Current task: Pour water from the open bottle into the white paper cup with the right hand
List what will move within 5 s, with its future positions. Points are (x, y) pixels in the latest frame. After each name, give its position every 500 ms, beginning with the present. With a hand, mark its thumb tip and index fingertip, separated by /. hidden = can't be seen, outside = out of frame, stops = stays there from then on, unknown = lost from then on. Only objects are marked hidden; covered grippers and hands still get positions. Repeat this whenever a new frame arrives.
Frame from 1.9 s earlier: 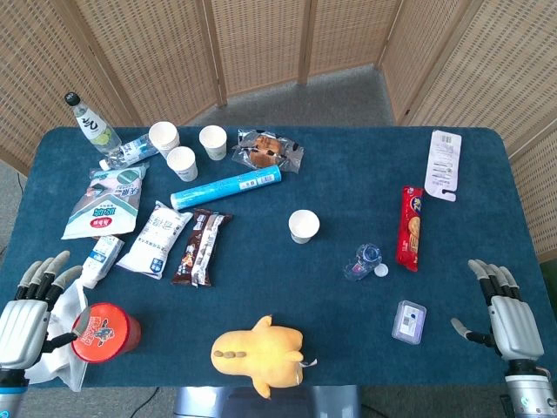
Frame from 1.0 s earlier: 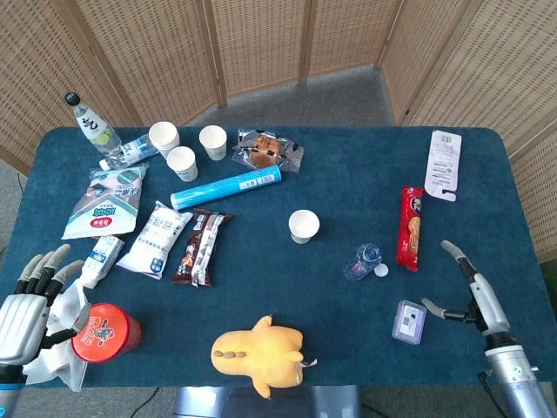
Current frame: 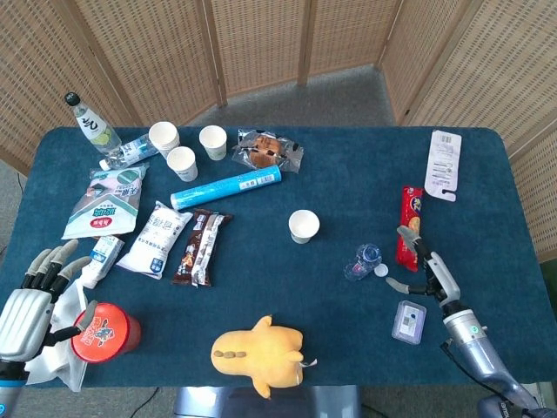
clear open water bottle: (362, 262) (362, 262) (362, 262) (362, 263) (363, 267) (365, 264) (353, 253) (341, 249) (334, 244) (336, 241) (342, 239)
left robot hand: (94, 302)/(90, 259) (84, 303)/(79, 261) (77, 304)/(71, 262) (70, 304)/(64, 263) (69, 302)/(64, 262) (71, 299)/(65, 258) (77, 298)/(72, 256) (77, 298)/(73, 256) (74, 298)/(70, 256) (68, 298)/(63, 257) (64, 298)/(58, 257)
right robot hand: (387, 280)/(399, 229) (366, 279)/(376, 230) (352, 280)/(363, 232) (346, 275)/(349, 246) (342, 272)/(345, 260) (343, 267)/(348, 261) (332, 262)/(338, 246) (322, 258)/(329, 240) (317, 254)/(324, 236) (322, 253)/(326, 235) (328, 253)/(330, 235)

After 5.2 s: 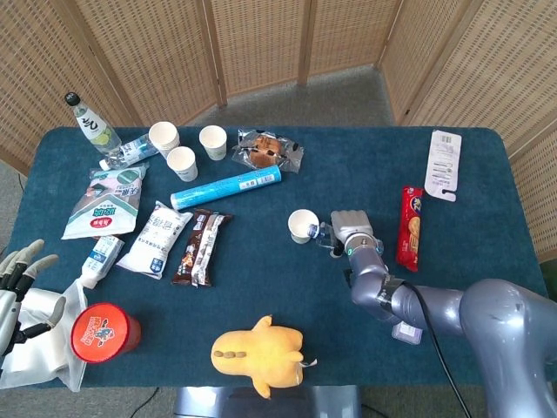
clear open water bottle: (345, 239) (351, 234) (353, 230) (351, 226) (347, 226) (349, 225) (350, 225) (347, 226) (341, 221) (343, 205) (342, 204)
right robot hand: (332, 253)/(332, 235) (337, 249)/(335, 230) (339, 244)/(335, 225) (337, 240)/(332, 220) (333, 239)/(328, 220) (334, 238)/(330, 219) (335, 238)/(331, 219) (332, 239)/(328, 219) (324, 235)/(325, 213) (322, 212)/(330, 193) (318, 205)/(327, 190)

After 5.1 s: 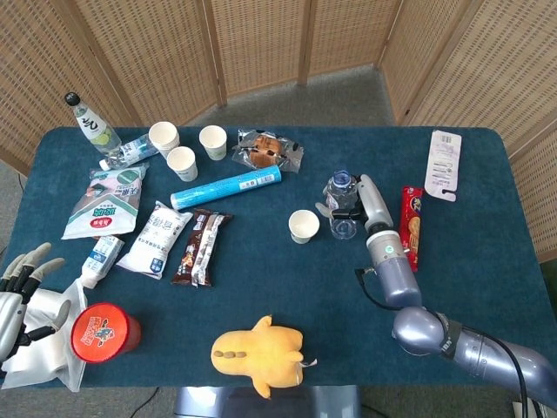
clear open water bottle: (342, 205) (339, 219) (339, 219) (339, 218) (341, 214) stops
right robot hand: (317, 205)/(326, 191) (314, 219)/(321, 206) (316, 219)/(323, 206) (317, 217)/(324, 204) (319, 213)/(325, 199) (321, 211)/(327, 194) (322, 211)/(327, 188) (321, 210)/(331, 176) (320, 201)/(333, 161) (346, 199)/(356, 165) (392, 212)/(399, 188)

